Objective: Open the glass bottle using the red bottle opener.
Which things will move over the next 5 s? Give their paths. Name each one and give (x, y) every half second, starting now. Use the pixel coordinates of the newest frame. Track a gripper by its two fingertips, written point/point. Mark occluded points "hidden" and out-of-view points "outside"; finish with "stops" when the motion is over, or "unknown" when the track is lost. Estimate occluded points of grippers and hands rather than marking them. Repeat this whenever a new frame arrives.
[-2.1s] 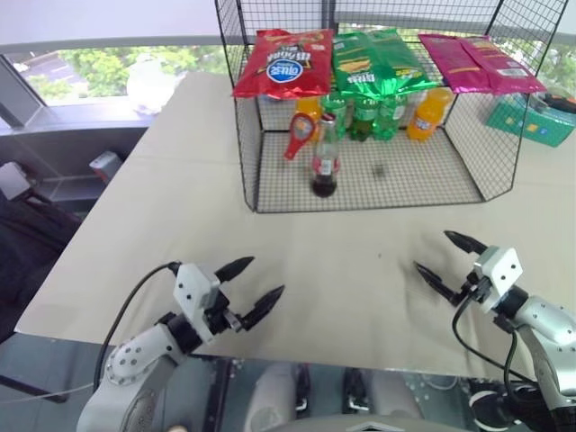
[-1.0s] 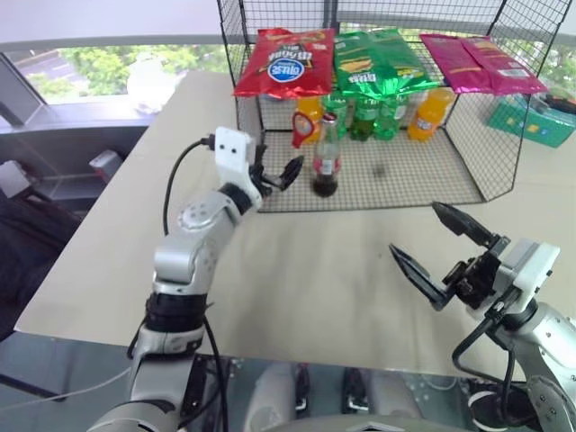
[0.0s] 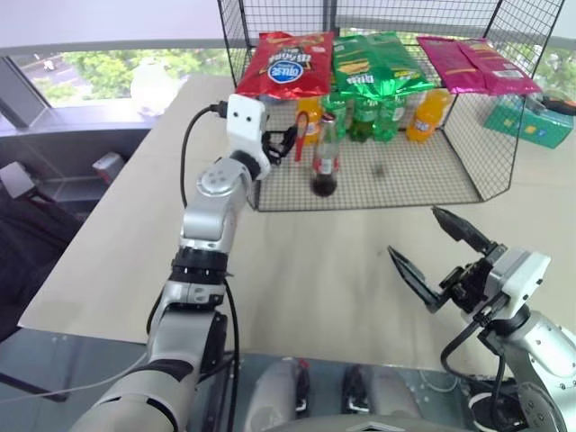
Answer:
red bottle opener: (301, 135) (301, 133) (301, 131) (298, 131) (293, 131) (286, 145) (304, 162) (323, 177) (334, 189) (336, 193) (338, 201)
left gripper: (268, 117)/(298, 125) (276, 121)/(301, 128) (284, 125)/(305, 132) (290, 125)/(305, 130) (292, 127)/(298, 129) (287, 141)/(292, 144) (307, 157)/(312, 161) (326, 172)/(330, 176) (335, 186)/(339, 191) (336, 192)/(340, 196) (340, 198)/(345, 203)
right gripper: (431, 207)/(388, 246) (430, 208)/(386, 247) (429, 209)/(385, 247) (427, 208)/(384, 246) (426, 206)/(383, 244) (423, 203)/(382, 238) (384, 202)/(355, 233) (348, 202)/(330, 226) (328, 202)/(319, 215) (329, 206)/(320, 220) (331, 212)/(323, 228)

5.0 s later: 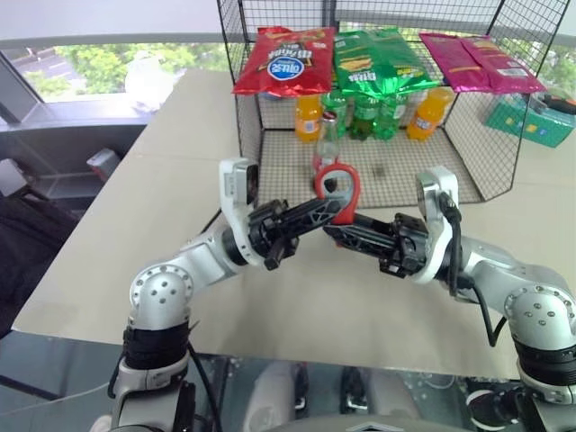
red bottle opener: (338, 201) (340, 204) (301, 288) (281, 334) (284, 330) (292, 308) (296, 303) (301, 299) (306, 294) (311, 283) (310, 272)
metal bottle cap: (328, 117) (328, 117) (328, 117) (328, 117) (330, 116) (338, 113) stops
left gripper: (340, 198)/(345, 203) (339, 202)/(344, 207) (328, 193)/(334, 197) (293, 244)/(301, 262) (279, 302)/(279, 338) (284, 282)/(278, 317) (281, 285)/(281, 319) (286, 284)/(286, 317) (291, 283)/(292, 315) (300, 274)/(301, 301) (306, 269)/(306, 278)
right gripper: (331, 212)/(323, 228) (332, 216)/(324, 231) (325, 212)/(318, 236) (338, 253)/(326, 294) (353, 276)/(344, 328) (354, 273)/(343, 327) (354, 266)/(342, 317) (354, 266)/(343, 317) (355, 266)/(343, 317) (356, 266)/(343, 317) (356, 263)/(342, 312)

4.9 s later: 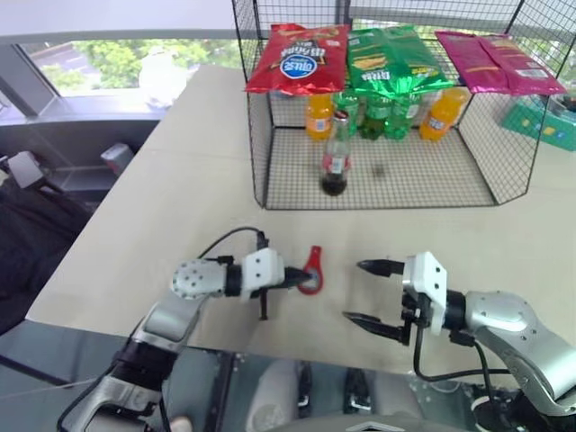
red bottle opener: (311, 272) (307, 272) (318, 267) (320, 268) (318, 267) (325, 260) (348, 246) (362, 223) (376, 200) (368, 208) (358, 219)
left gripper: (311, 274)/(312, 278) (284, 249)/(283, 277) (329, 247)/(325, 275) (320, 236)/(310, 271) (323, 237)/(306, 266) (314, 255)/(311, 262) (333, 253)/(335, 264) (349, 238)/(352, 248) (364, 222)/(369, 232) (359, 215)/(365, 229) (353, 208)/(358, 217)
right gripper: (356, 264)/(342, 312) (356, 261)/(341, 309) (357, 260)/(340, 305) (360, 261)/(343, 306) (375, 269)/(354, 315) (388, 267)/(363, 310) (375, 247)/(350, 278) (374, 230)/(357, 249) (373, 212)/(364, 219) (365, 217)/(357, 225) (357, 226)/(349, 235)

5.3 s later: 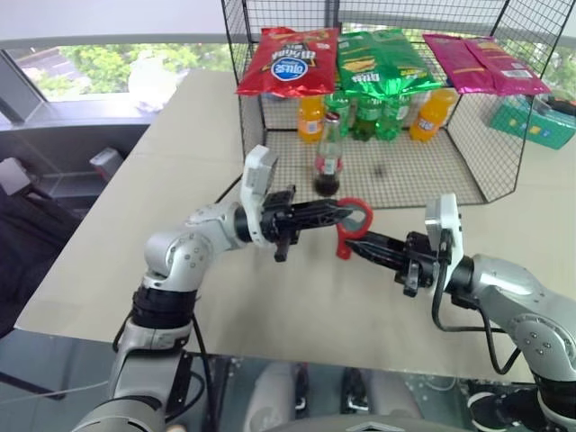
red bottle opener: (352, 225) (360, 224) (389, 236) (419, 228) (425, 223) (431, 222) (439, 226) (438, 226) (411, 204) (384, 187) (382, 192)
glass cola bottle: (328, 157) (328, 157) (332, 157) (336, 157) (336, 157) (341, 173) (359, 211) (363, 220) stops
metal bottle cap: (333, 115) (333, 115) (337, 116) (340, 116) (341, 116) (348, 131) (367, 175) (373, 185) (376, 186) (375, 187) (371, 188)
left gripper: (349, 204)/(354, 211) (357, 204)/(362, 209) (338, 188)/(349, 212) (320, 162)/(348, 172) (327, 138)/(354, 148) (345, 142)/(363, 157) (364, 181)/(379, 207) (370, 178)/(386, 217) (371, 183)/(383, 211) (370, 188)/(380, 207) (367, 189)/(376, 207)
right gripper: (352, 231)/(345, 241) (338, 229)/(333, 237) (366, 240)/(361, 246) (395, 230)/(389, 235) (400, 224)/(394, 230) (404, 223)/(399, 229) (412, 226)/(406, 231) (414, 224)/(408, 229) (399, 196)/(392, 202) (380, 171)/(375, 178) (383, 174)/(377, 181)

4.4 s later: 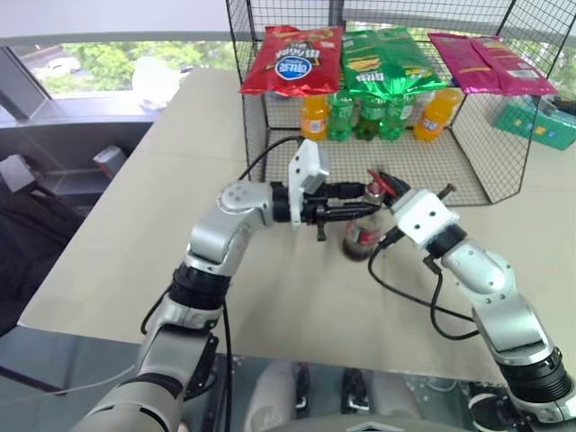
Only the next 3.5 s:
red bottle opener: (384, 185) (382, 191) (378, 196) (393, 214) (408, 231) (417, 246) (418, 253) (419, 257)
metal bottle cap: (376, 187) (372, 188) (367, 190) (352, 210) (336, 229) (326, 242) stops
left gripper: (371, 188)/(381, 207) (367, 189)/(377, 207) (364, 190)/(373, 208) (366, 190)/(376, 208) (368, 191)/(379, 209) (369, 190)/(382, 210) (364, 180)/(378, 215) (353, 172)/(370, 212)
right gripper: (380, 171)/(374, 177) (383, 173)/(377, 180) (381, 178)/(375, 185) (394, 203)/(388, 209) (407, 227)/(400, 232) (414, 243)/(404, 248) (427, 226)/(401, 239) (436, 212)/(399, 231)

